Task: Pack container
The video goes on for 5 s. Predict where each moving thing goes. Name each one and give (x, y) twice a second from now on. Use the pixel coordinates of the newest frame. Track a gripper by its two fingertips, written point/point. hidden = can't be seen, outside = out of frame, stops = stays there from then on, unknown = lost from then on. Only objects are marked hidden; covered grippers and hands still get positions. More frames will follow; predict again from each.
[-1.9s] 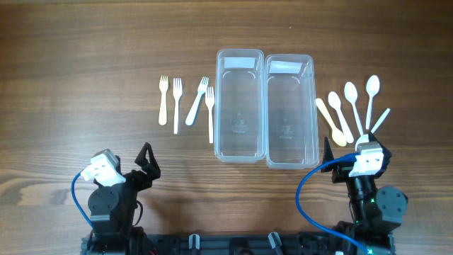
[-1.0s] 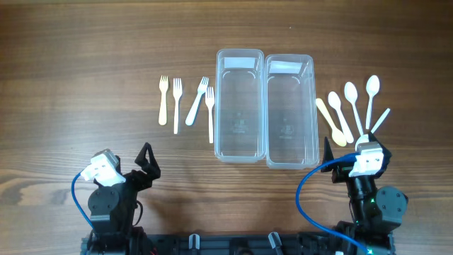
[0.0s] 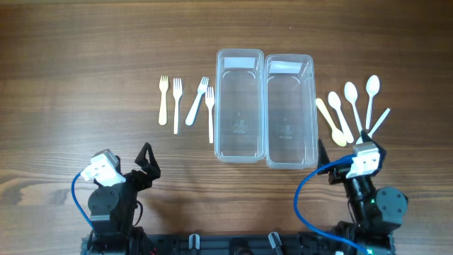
wide-handled white spoon: (340, 117) (340, 117) (340, 117) (340, 117) (340, 117) (340, 117) (340, 117) (340, 117) (339, 118) (347, 106) (295, 90)
yellow plastic spoon: (331, 123) (331, 123) (331, 123) (331, 123) (331, 123) (331, 123) (330, 123) (327, 124) (319, 125) stops
white plastic spoon: (355, 108) (355, 108) (355, 108) (355, 108) (355, 108) (355, 108) (356, 108) (359, 107) (363, 106) (364, 106) hidden
robot's left gripper: (119, 156)/(148, 144) (115, 153)/(145, 140) (111, 130)/(143, 115) (118, 135)/(149, 120) stops
robot's right gripper: (320, 140)/(359, 132) (309, 142)/(343, 130) (330, 99)/(366, 96) (342, 100)/(375, 106) (344, 93)/(377, 101) (340, 100)/(367, 107) (335, 117)/(353, 121) (332, 115)/(346, 116) (338, 116)/(340, 116) (346, 101)/(348, 101) (292, 80)/(294, 80)

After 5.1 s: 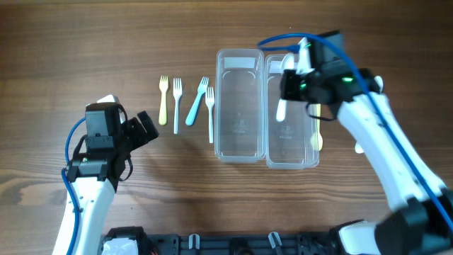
clear plastic container: (240, 106) (240, 106) (240, 106) (236, 105) (226, 105) stops
clear plastic container: (292, 111) (292, 111) (291, 111) (288, 111) (277, 113) stops
wide-handled white spoon: (285, 87) (273, 118) (272, 118) (269, 118) (260, 119) stops
yellow plastic spoon: (316, 125) (316, 125) (316, 125) (316, 125) (316, 125) (317, 125) (323, 122) (305, 122) (288, 122) (281, 122) (281, 122)
robot's right gripper: (283, 87)/(285, 87) (277, 92)/(296, 94) (334, 94)/(353, 103) (312, 109)/(329, 115) (309, 109)/(329, 114) (314, 126)/(322, 128) (321, 121)/(323, 122) (298, 104)/(300, 104) (276, 109)/(295, 110) (377, 104)/(396, 121) (371, 129)/(385, 144)

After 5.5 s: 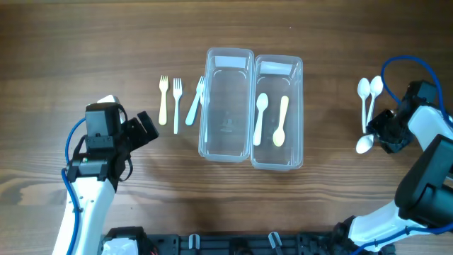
white plastic spoon: (376, 133) (381, 129) (385, 124) (353, 105) (292, 96) (273, 115) stops
white plastic spoon: (364, 106) (364, 106) (364, 106) (364, 106) (364, 106) (364, 106) (364, 106) (364, 106) (364, 106) (360, 107) (349, 80)
robot's right gripper: (372, 133)/(381, 143) (378, 142)/(378, 143) (380, 135)/(380, 136) (346, 108)/(346, 108) (288, 97)/(289, 97) (289, 94)/(308, 96) (380, 82)/(398, 95) (351, 100)/(368, 107) (351, 98)/(368, 105) (358, 108)/(358, 108) (353, 79)/(354, 79)

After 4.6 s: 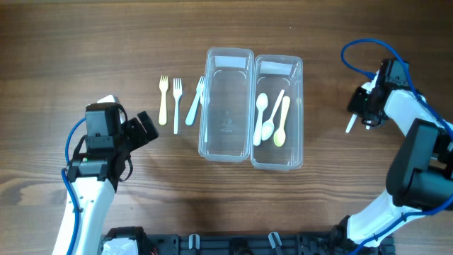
white plastic spoon: (360, 107) (347, 76) (289, 105) (285, 113) stops
white plastic spoon: (373, 102) (373, 102) (373, 102) (373, 102) (373, 102) (373, 102) (377, 110) (354, 74) (303, 95) (285, 104) (285, 103)
robot's left gripper: (118, 136)/(150, 120) (118, 136)/(150, 120) (118, 136)/(150, 120) (118, 136)/(150, 120) (118, 136)/(150, 120) (118, 136)/(150, 120) (118, 136)/(150, 120) (118, 136)/(150, 120) (118, 136)/(150, 120) (121, 135)/(152, 120) (135, 136)/(163, 123)
robot's right gripper: (357, 110)/(358, 111) (346, 76)/(347, 76) (288, 104)/(291, 105) (355, 58)/(380, 71) (372, 92)/(391, 106) (368, 106)/(375, 110) (372, 117)/(372, 117) (356, 77)/(357, 77) (298, 107)/(299, 108) (311, 69)/(341, 75) (356, 82)/(390, 101)

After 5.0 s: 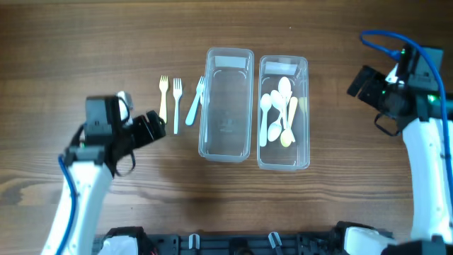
clear plastic container: (226, 105) (226, 105) (232, 105) (237, 106) (240, 106) stops
clear plastic container: (284, 113) (284, 113) (286, 113) (289, 113) (291, 113) stops
wide-handled white spoon: (265, 120) (265, 120) (267, 120) (269, 120) (271, 120) stops
yellow plastic spoon: (289, 122) (289, 122) (291, 122) (294, 122) (296, 122) stops
robot's left gripper: (134, 134)/(162, 121) (145, 100)/(167, 96) (190, 104)/(190, 104) (210, 109)/(211, 109) (211, 110)/(216, 111) (160, 98)/(178, 96) (152, 82)/(169, 80) (157, 88)/(172, 86) (160, 87)/(169, 87) (163, 90)/(166, 90) (160, 100)/(164, 100)
robot's right gripper: (354, 83)/(389, 102) (346, 89)/(379, 107) (345, 91)/(378, 109) (345, 92)/(378, 109) (345, 92)/(378, 109) (345, 91)/(378, 109) (344, 94)/(377, 112) (344, 96)/(377, 114) (344, 98)/(377, 116) stops

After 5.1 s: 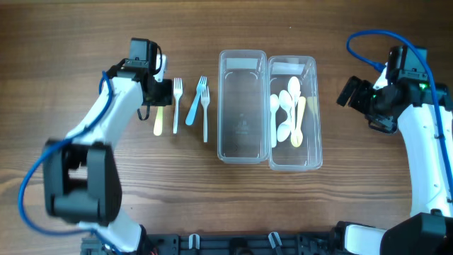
yellow plastic fork: (161, 108) (213, 110) (249, 126) (253, 133) stops
white plastic fork: (177, 106) (177, 106) (177, 106) (177, 106) (177, 106) (177, 106) (176, 106) (201, 102) (240, 102) (248, 117) (248, 117)
robot's left gripper: (161, 96)/(165, 97) (224, 93)/(228, 94) (227, 102)/(254, 106) (164, 88)/(191, 87) (162, 97)/(180, 98) (168, 100)/(181, 100) (178, 103)/(178, 103) (195, 81)/(195, 81) (236, 98)/(252, 101) (178, 78)/(210, 80) (174, 89)/(195, 95)

